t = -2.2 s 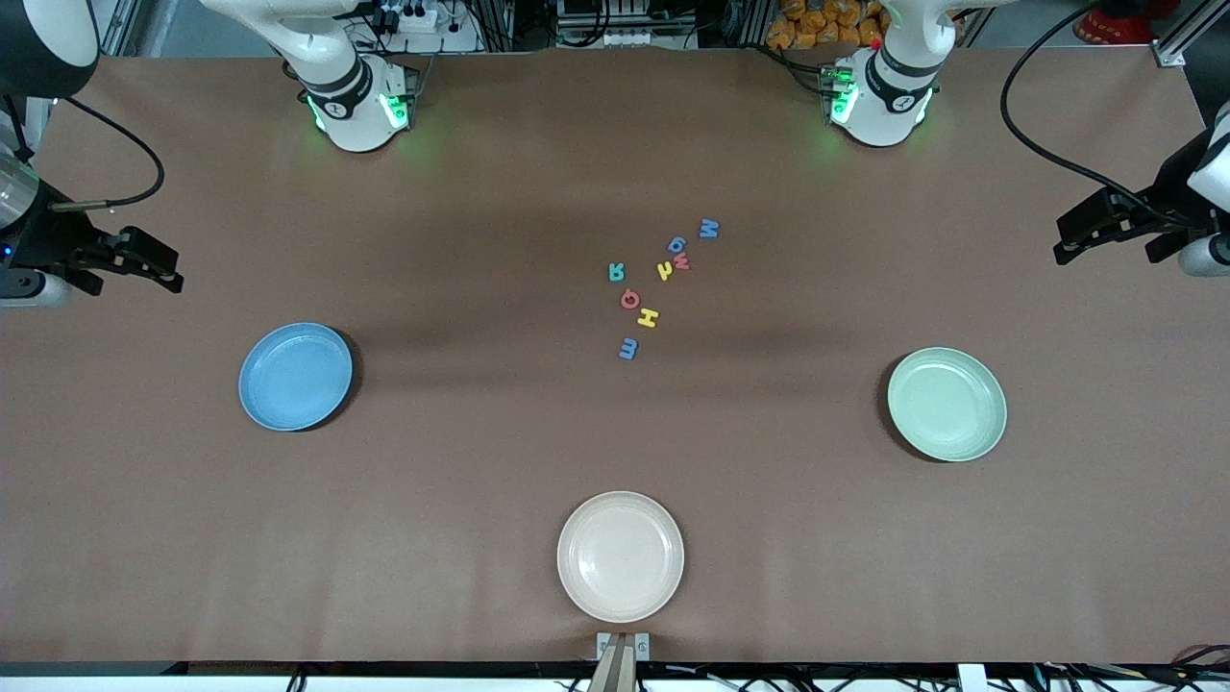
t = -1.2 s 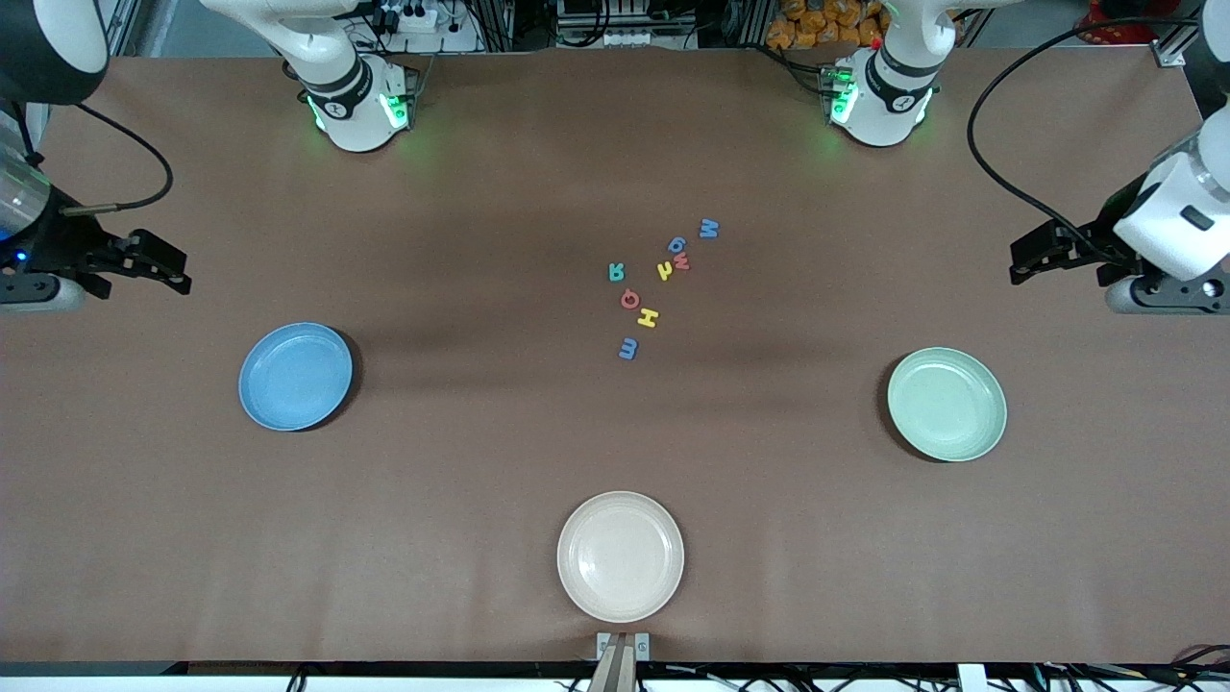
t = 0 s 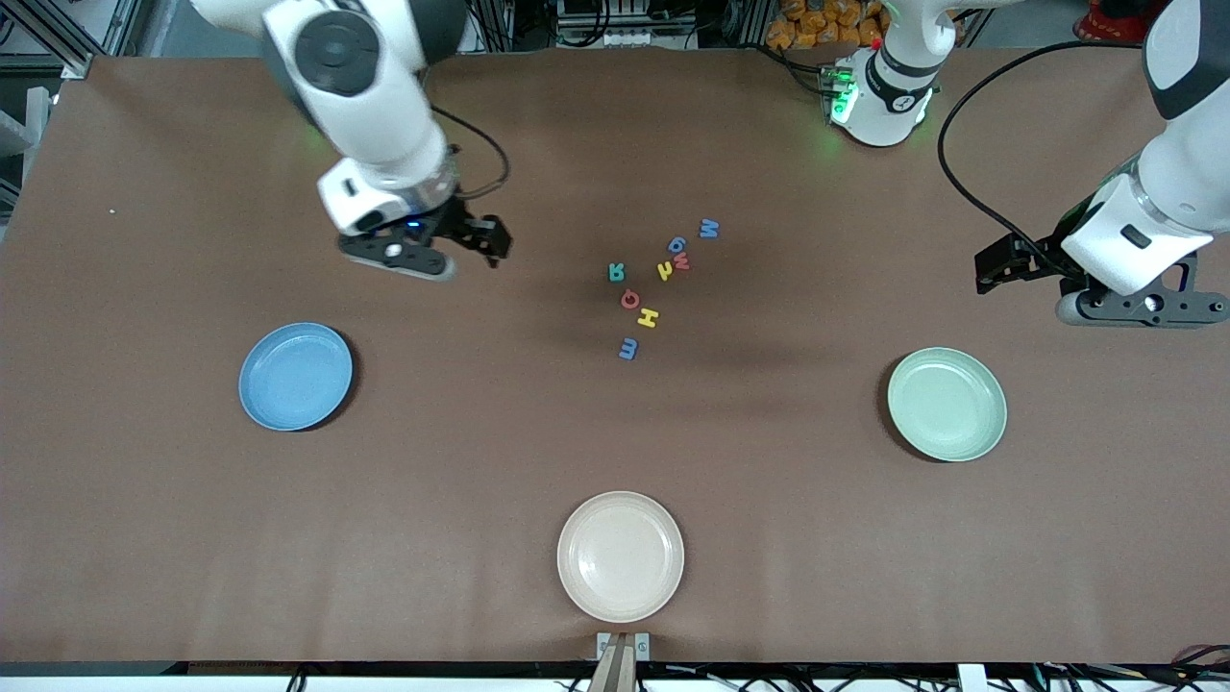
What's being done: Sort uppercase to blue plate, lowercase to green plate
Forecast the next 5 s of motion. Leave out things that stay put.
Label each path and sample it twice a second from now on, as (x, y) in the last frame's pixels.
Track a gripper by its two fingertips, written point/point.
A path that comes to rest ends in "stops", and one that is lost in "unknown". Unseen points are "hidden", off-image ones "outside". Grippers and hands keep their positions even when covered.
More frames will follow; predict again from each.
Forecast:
robot's left gripper: (982, 288)/(1058, 290) (973, 292)/(1048, 294) (969, 300)/(1042, 301) (963, 307)/(1035, 309) (962, 312)/(1033, 313) (962, 315)/(1034, 317) stops
robot's right gripper: (431, 248)/(492, 262) (546, 251)/(598, 267) (622, 217)/(662, 243) (667, 209)/(698, 244) (685, 222)/(708, 258) (688, 211)/(710, 247) (691, 214)/(712, 250) (691, 214)/(711, 249) (696, 211)/(716, 247) (698, 214)/(715, 246) (703, 220)/(715, 243)

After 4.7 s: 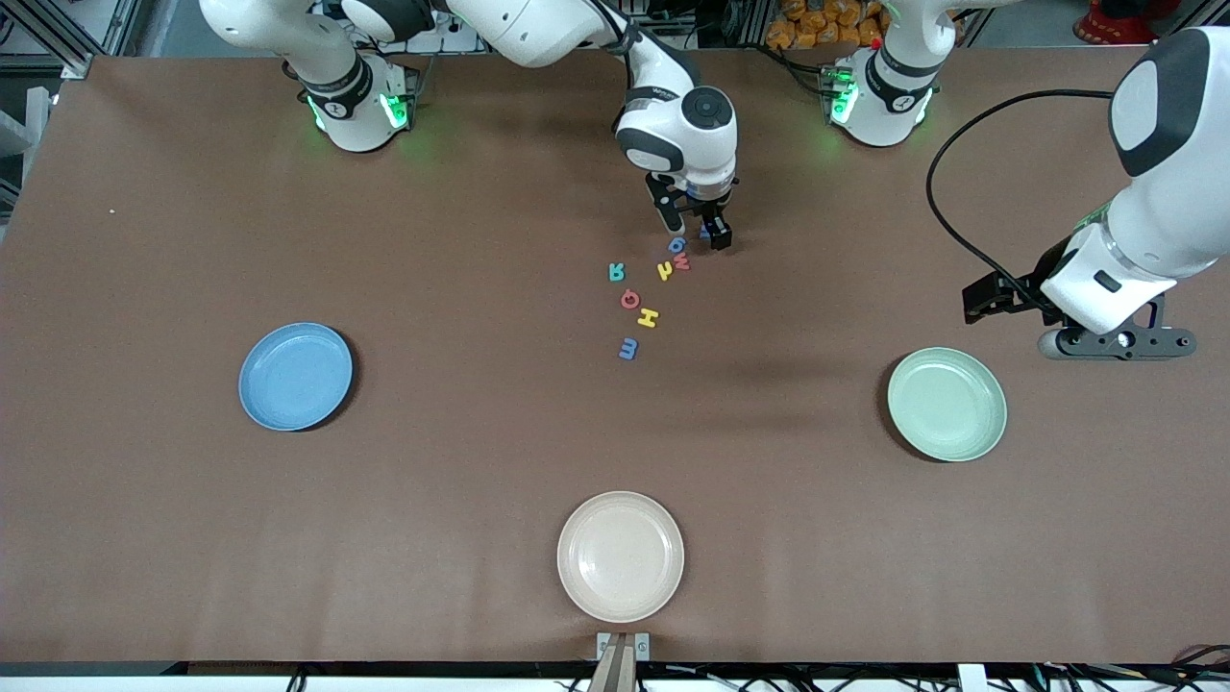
blue uppercase letter M: (709, 229) (709, 229) (707, 232) (699, 238) (684, 245) hidden hidden hidden hidden hidden hidden
robot's left gripper: (970, 318)/(1041, 318) (969, 319)/(1040, 319) (971, 321)/(1042, 321) (971, 323)/(1043, 323) (969, 323)/(1042, 325) (970, 320)/(1044, 322) (959, 319)/(1032, 317) (901, 310)/(972, 305) (874, 312)/(942, 308) (837, 314)/(901, 313) (812, 312)/(872, 313)
robot's right gripper: (700, 216)/(715, 246) (706, 222)/(716, 241) (706, 223)/(716, 241) (695, 236)/(706, 254) (682, 238)/(695, 256) (637, 255)/(655, 272) (551, 306)/(575, 319) (466, 337)/(492, 343) (373, 359)/(399, 361) (315, 368)/(340, 366) (285, 359)/(310, 356)

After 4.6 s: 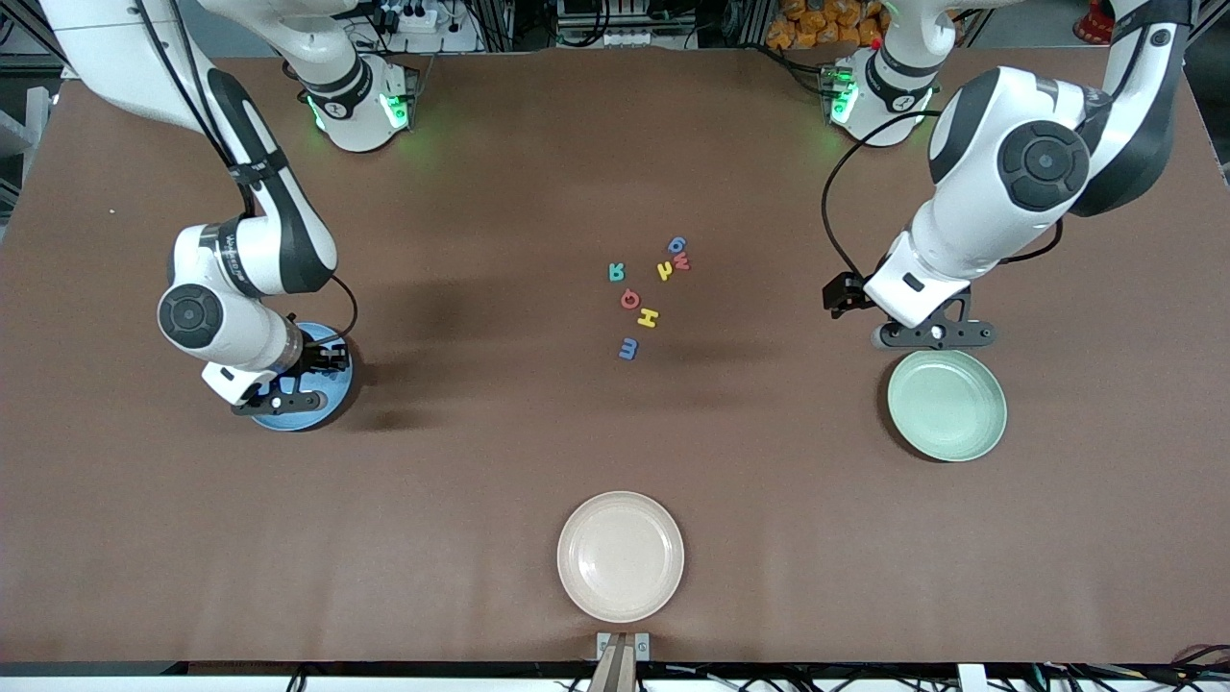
robot's left gripper: (835, 313)/(899, 312) (807, 310)/(867, 311) (732, 284)/(789, 280) (713, 275)/(767, 270) (712, 279)/(769, 276) (698, 270)/(754, 286) (673, 265)/(717, 299) (634, 249)/(669, 289) (635, 244)/(666, 284) (645, 238)/(674, 274) (648, 240)/(677, 274)
robot's right gripper: (313, 368)/(339, 366) (283, 359)/(307, 355) (284, 353)/(308, 349) (276, 353)/(314, 347) (272, 349)/(320, 344) (288, 343)/(339, 343) (307, 331)/(360, 336) (340, 325)/(395, 327) (351, 320)/(406, 321) stops

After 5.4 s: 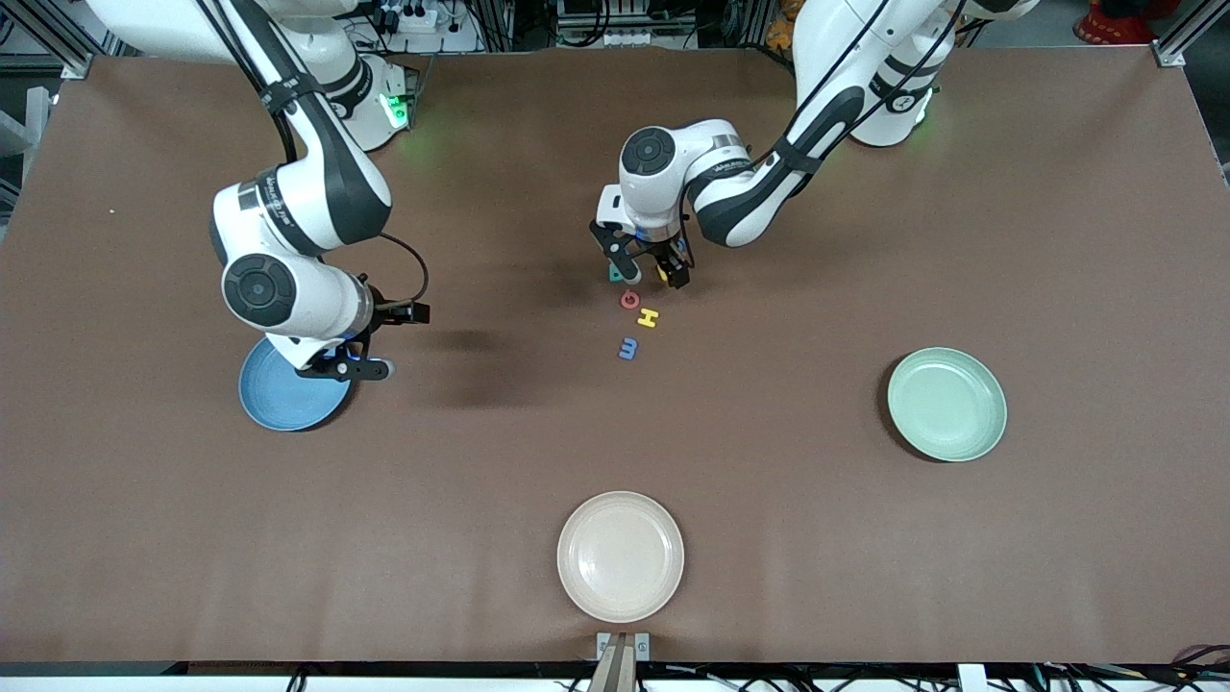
robot's left gripper: (646, 246)/(672, 281) (646, 248)/(673, 281) (647, 253)/(672, 281) (647, 253)/(673, 280) (648, 254)/(667, 276) (654, 262)/(663, 272) (658, 275)/(668, 286) (662, 295)/(676, 304) (757, 359)/(777, 365) (849, 386)/(870, 389) (924, 385)/(946, 387)
robot's right gripper: (362, 315)/(417, 317) (364, 314)/(419, 316) (364, 314)/(419, 316) (364, 314)/(419, 316) (364, 315)/(419, 317) (363, 316)/(419, 317) (363, 316)/(418, 318) (382, 303)/(439, 306) (458, 258)/(515, 268) (528, 240)/(579, 255) (559, 242)/(606, 258)

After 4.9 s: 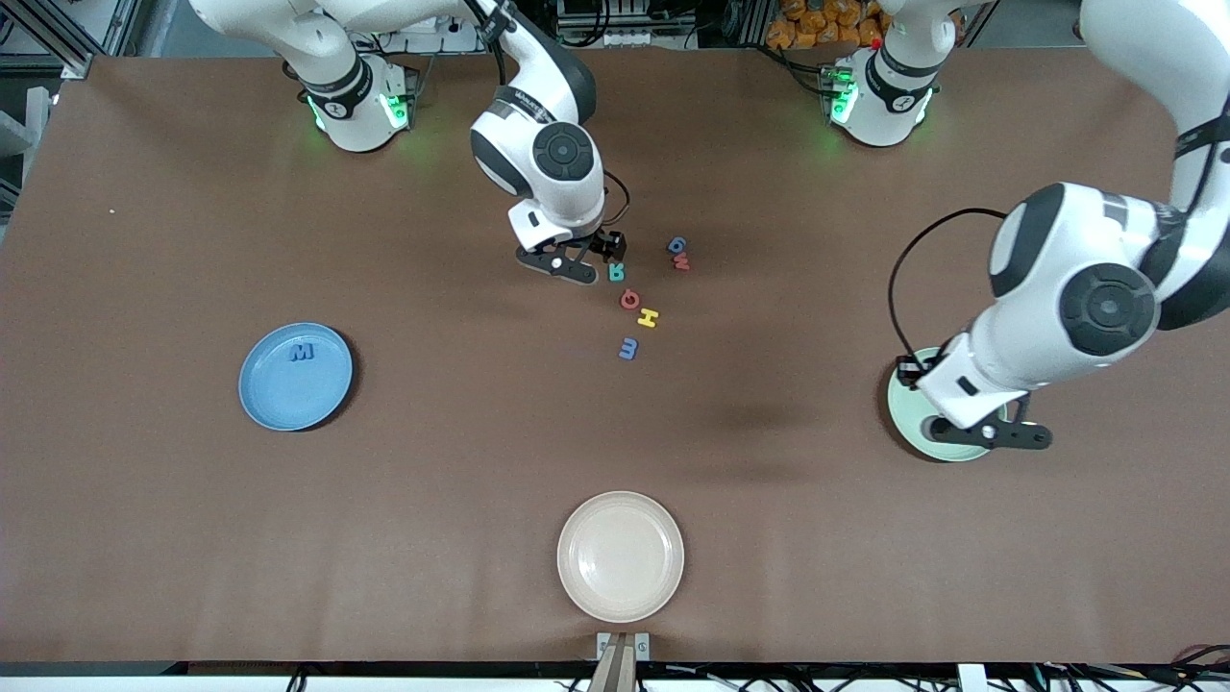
robot's left gripper: (913, 384)/(936, 386) (964, 378)/(986, 378) (969, 373)/(989, 373) (949, 381)/(974, 381) (959, 397)/(1020, 397) (959, 413)/(1025, 416) (950, 411)/(1015, 415) (946, 412)/(1011, 415) (935, 410)/(1006, 417) (883, 385)/(954, 391) (862, 370)/(933, 377)
robot's right gripper: (556, 243)/(603, 258) (577, 257)/(622, 270) (578, 269)/(622, 281) (586, 274)/(623, 284) (593, 276)/(622, 282) (601, 277)/(615, 281) (603, 282)/(616, 285) (577, 304)/(591, 307) (513, 350)/(528, 350) (423, 387)/(439, 385) (353, 402)/(368, 397)

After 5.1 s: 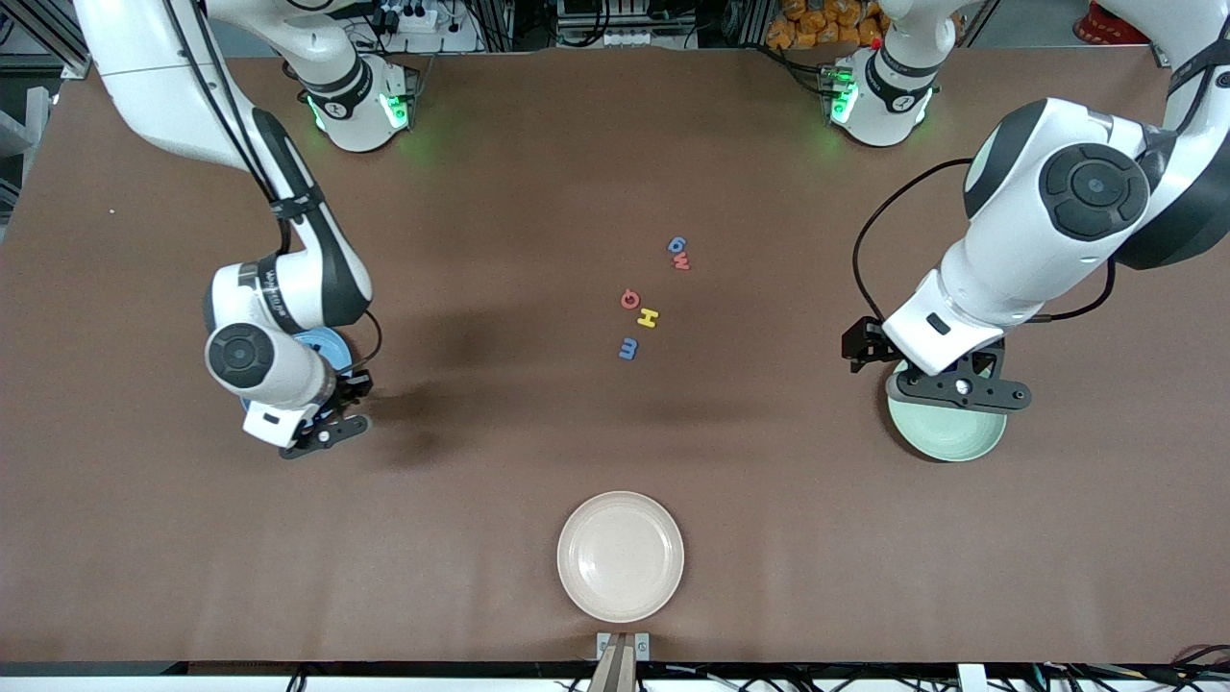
robot's left gripper: (856, 367)/(927, 375) (798, 345)/(867, 359) (700, 315)/(763, 328) (660, 316)/(719, 331) (614, 317)/(666, 335) (593, 314)/(641, 331) (604, 328)/(648, 344) (607, 333)/(650, 348) stops
robot's right gripper: (335, 405)/(351, 399) (306, 402)/(321, 396) (311, 388)/(324, 381) (307, 388)/(324, 379) (301, 391)/(332, 376) (297, 393)/(338, 375) (294, 397)/(340, 376) (300, 398)/(345, 379) (305, 398)/(351, 379) (327, 392)/(375, 378) (353, 382)/(401, 371)

